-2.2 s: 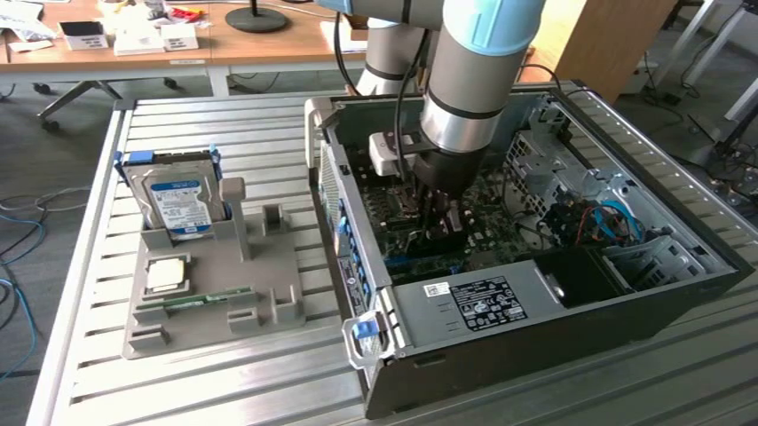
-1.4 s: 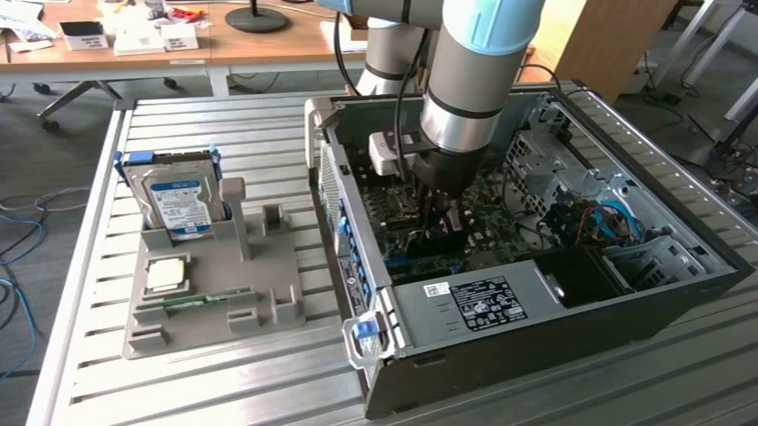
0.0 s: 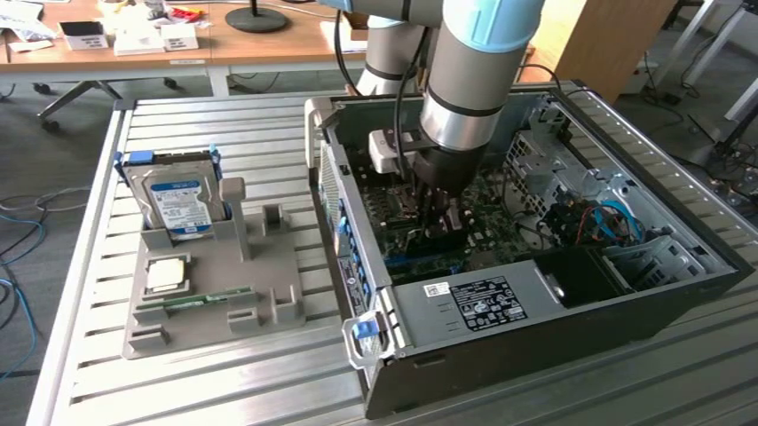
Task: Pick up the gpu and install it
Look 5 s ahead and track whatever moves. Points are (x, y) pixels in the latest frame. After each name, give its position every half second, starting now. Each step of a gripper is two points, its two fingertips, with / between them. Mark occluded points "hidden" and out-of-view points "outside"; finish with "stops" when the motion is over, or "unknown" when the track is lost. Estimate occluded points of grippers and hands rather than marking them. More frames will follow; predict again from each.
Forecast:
gripper: (421, 231)/(425, 241) (423, 232)/(427, 241) (422, 232)/(426, 242) (420, 232)/(424, 242) (419, 233)/(423, 242) (419, 232)/(423, 243) (418, 228)/(425, 246) (416, 223)/(427, 250) (417, 219)/(428, 246) (419, 213)/(430, 241) (420, 209)/(431, 236)

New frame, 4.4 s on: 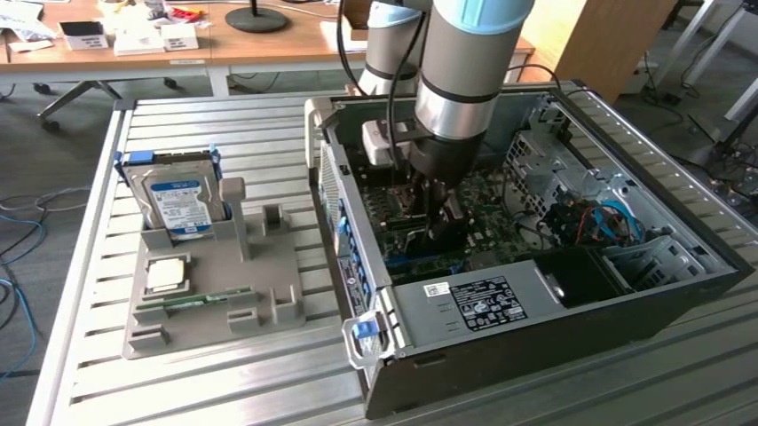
gripper: (418, 215)/(430, 242) (420, 210)/(431, 237) (421, 206)/(432, 233) (421, 205)/(432, 233) (421, 205)/(432, 233) (421, 202)/(433, 230) (421, 202)/(433, 230) (426, 202)/(438, 229) stops

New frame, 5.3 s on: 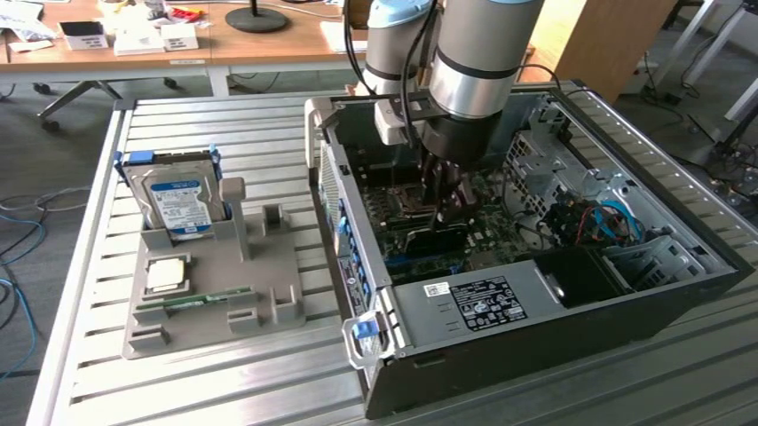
gripper: (428, 203)/(438, 227) (430, 210)/(436, 222) (432, 215)/(433, 217) stops

